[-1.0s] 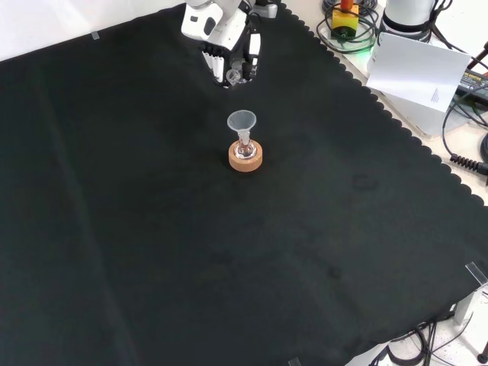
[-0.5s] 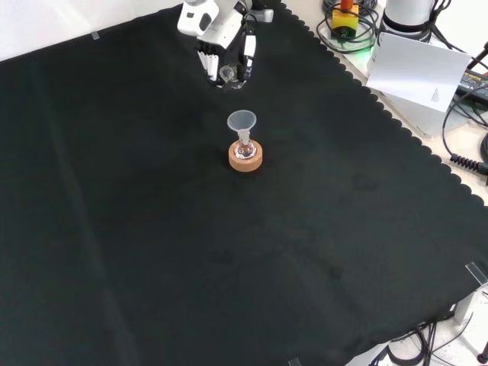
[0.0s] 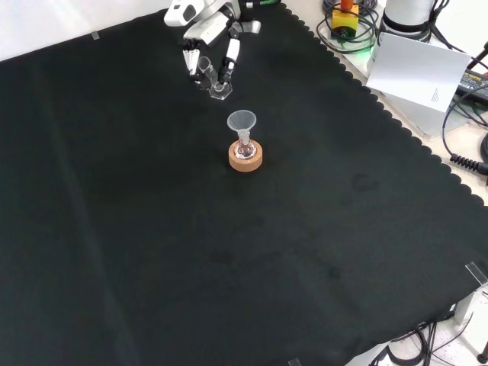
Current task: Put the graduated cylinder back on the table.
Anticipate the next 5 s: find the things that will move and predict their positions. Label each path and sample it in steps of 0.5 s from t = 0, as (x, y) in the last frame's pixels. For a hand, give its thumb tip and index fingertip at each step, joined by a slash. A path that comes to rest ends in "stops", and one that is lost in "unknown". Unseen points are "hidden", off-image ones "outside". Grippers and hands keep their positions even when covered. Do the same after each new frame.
clear glass graduated cylinder: (213, 79) (197, 85) (185, 91) (178, 94) (176, 101) (176, 104) stops
white five-fingered robot hand: (222, 80)/(201, 83) (205, 90)/(186, 91) (191, 98)/(172, 95) (186, 100)/(167, 98) (185, 106)/(164, 104) (185, 110)/(164, 108) (186, 111)/(166, 108) (188, 112)/(167, 111) (188, 113)/(162, 111) (192, 111)/(151, 107) (190, 101)/(142, 93)

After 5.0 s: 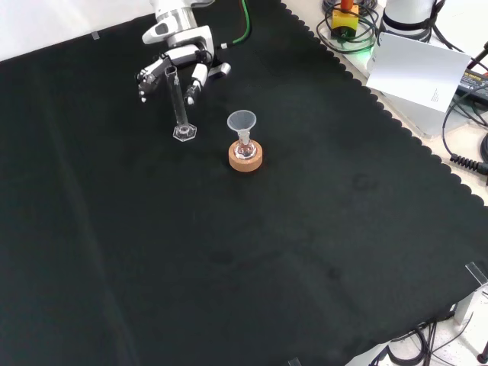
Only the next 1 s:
white five-fingered robot hand: (190, 101)/(142, 93) (201, 66)/(148, 54) (213, 31)/(155, 15)

